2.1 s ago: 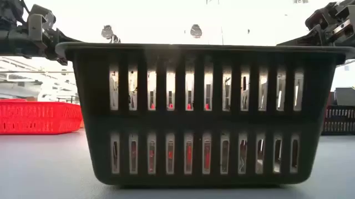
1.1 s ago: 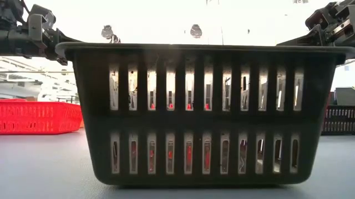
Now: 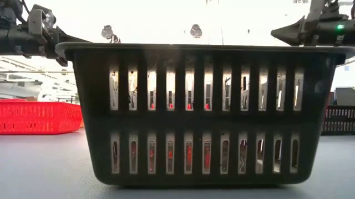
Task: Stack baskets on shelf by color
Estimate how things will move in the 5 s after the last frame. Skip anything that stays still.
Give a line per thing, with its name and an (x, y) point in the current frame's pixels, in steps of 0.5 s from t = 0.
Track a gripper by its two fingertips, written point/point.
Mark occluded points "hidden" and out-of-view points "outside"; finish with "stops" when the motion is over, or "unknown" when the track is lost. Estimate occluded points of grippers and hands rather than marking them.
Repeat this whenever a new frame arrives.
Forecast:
robot's left gripper: (93, 45)/(93, 45) (93, 46)/(93, 46) (89, 54)/(88, 52) (88, 80)/(90, 81) (78, 105)/(80, 108) (75, 105)/(79, 108) (76, 105)/(80, 108) (77, 104)/(82, 107) (79, 103)/(85, 105) (84, 100)/(90, 101) (90, 95)/(96, 96)
robot's right gripper: (269, 38)/(270, 39) (265, 48)/(265, 48) (258, 34)/(257, 35) (249, 38)/(249, 44) (250, 40)/(249, 47) (250, 40)/(249, 47) (250, 40)/(249, 47) (251, 64)/(252, 68) (257, 76)/(260, 75) (275, 100)/(276, 99) (279, 115)/(279, 111)

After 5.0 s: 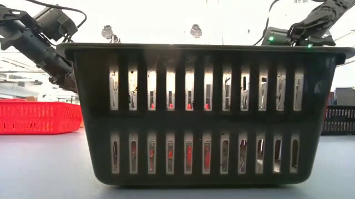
orange basket: hidden hidden (258, 68) (228, 62) (202, 89) (186, 95) (179, 101) stops
robot's left gripper: (90, 95)/(96, 96) (89, 95)/(96, 96) (90, 95)/(97, 95) (90, 95)/(97, 95) (90, 95)/(96, 96) (96, 88)/(103, 88) (96, 88)/(102, 89) (96, 88)/(102, 88) (93, 91)/(99, 93) stops
robot's right gripper: (279, 115)/(279, 111) (273, 110)/(273, 110) (248, 59)/(248, 59) (203, 46)/(203, 46) (198, 88)/(198, 88) (177, 94)/(177, 94) (172, 99)/(172, 99) (172, 98)/(173, 98) (210, 68)/(204, 67) (221, 105)/(210, 97) (230, 78)/(227, 72)

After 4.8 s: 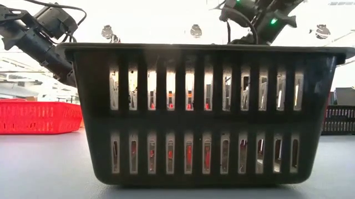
black slotted basket: (341, 120) (341, 120) (339, 120) (334, 120) hidden hidden hidden (221, 90) (220, 96) (218, 103) (218, 103)
robot's left gripper: (93, 91)/(99, 93) (91, 94)/(98, 94) (90, 95)/(97, 95) (91, 94)/(97, 95) (92, 93)/(99, 93) (92, 94)/(99, 93) (91, 97)/(97, 96) (87, 101)/(93, 100) stops
robot's right gripper: (226, 95)/(217, 87) (257, 70)/(259, 75) (280, 97)/(284, 100) (281, 108)/(286, 111) (282, 91)/(282, 91) (234, 20)/(234, 20) (201, 72)/(201, 72) (211, 86)/(211, 86) (213, 95)/(213, 95) (211, 97)/(211, 96) (211, 92)/(211, 91)

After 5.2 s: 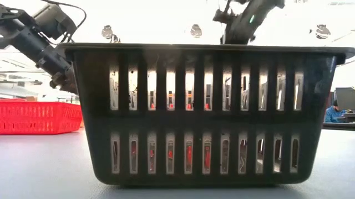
red basket: hidden hidden hidden hidden hidden hidden hidden (354, 106) (354, 107) (304, 67) (203, 23)
robot's left gripper: (93, 96)/(99, 94) (117, 46)/(114, 37) (119, 1)/outside outside outside outside outside outside outside (128, 35)/(128, 33) (106, 75)/(108, 73)
robot's right gripper: (214, 62)/(213, 63) (320, 31)/(309, 43) outside outside outside outside outside outside outside outside outside

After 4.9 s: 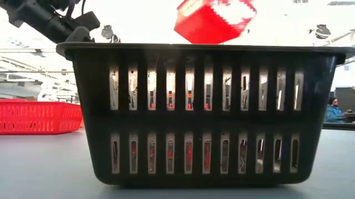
red basket: (215, 15) (156, 52) (141, 83) (139, 96) (139, 97) (140, 99) (140, 101) stops
robot's left gripper: (111, 70)/(112, 69) (95, 83)/(100, 79) (90, 73)/(94, 68) (90, 71)/(94, 67) (87, 74)/(91, 70) (86, 74)/(90, 69) (85, 74)/(89, 70) (85, 74)/(89, 70) (86, 74)/(90, 69) (103, 67)/(106, 62) (103, 76)/(106, 72)
robot's right gripper: outside (159, 36)/(159, 36) (136, 69)/(136, 69) (132, 88)/(132, 88) (132, 90)/(133, 90) (133, 91)/(136, 90) (131, 91)/(133, 89) (130, 81)/(132, 79) (190, 53)/(189, 54) (238, 77)/(232, 76) (250, 67)/(237, 65)

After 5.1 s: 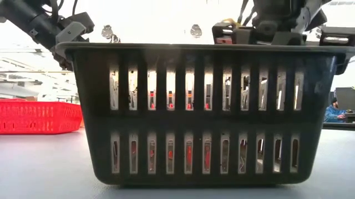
black slotted basket: (204, 113) (204, 113) (205, 112) (212, 104) (218, 96) (216, 77) (187, 21) (195, 15) (206, 66) (217, 86) (220, 97)
robot's left gripper: (103, 77)/(106, 74) (114, 63)/(115, 55) (103, 21)/outside outside outside (77, 7)/outside (75, 14)/outside (112, 59)/(100, 58) (136, 75)/(135, 80) (146, 69)/(147, 73) (148, 68)/(150, 72)
robot's right gripper: (244, 66)/(231, 65) (232, 14)/(220, 21) outside outside outside (336, 42)/(294, 59) outside (212, 27)/(212, 27) (223, 68)/(223, 68) (235, 87)/(235, 87) (237, 96)/(237, 95)

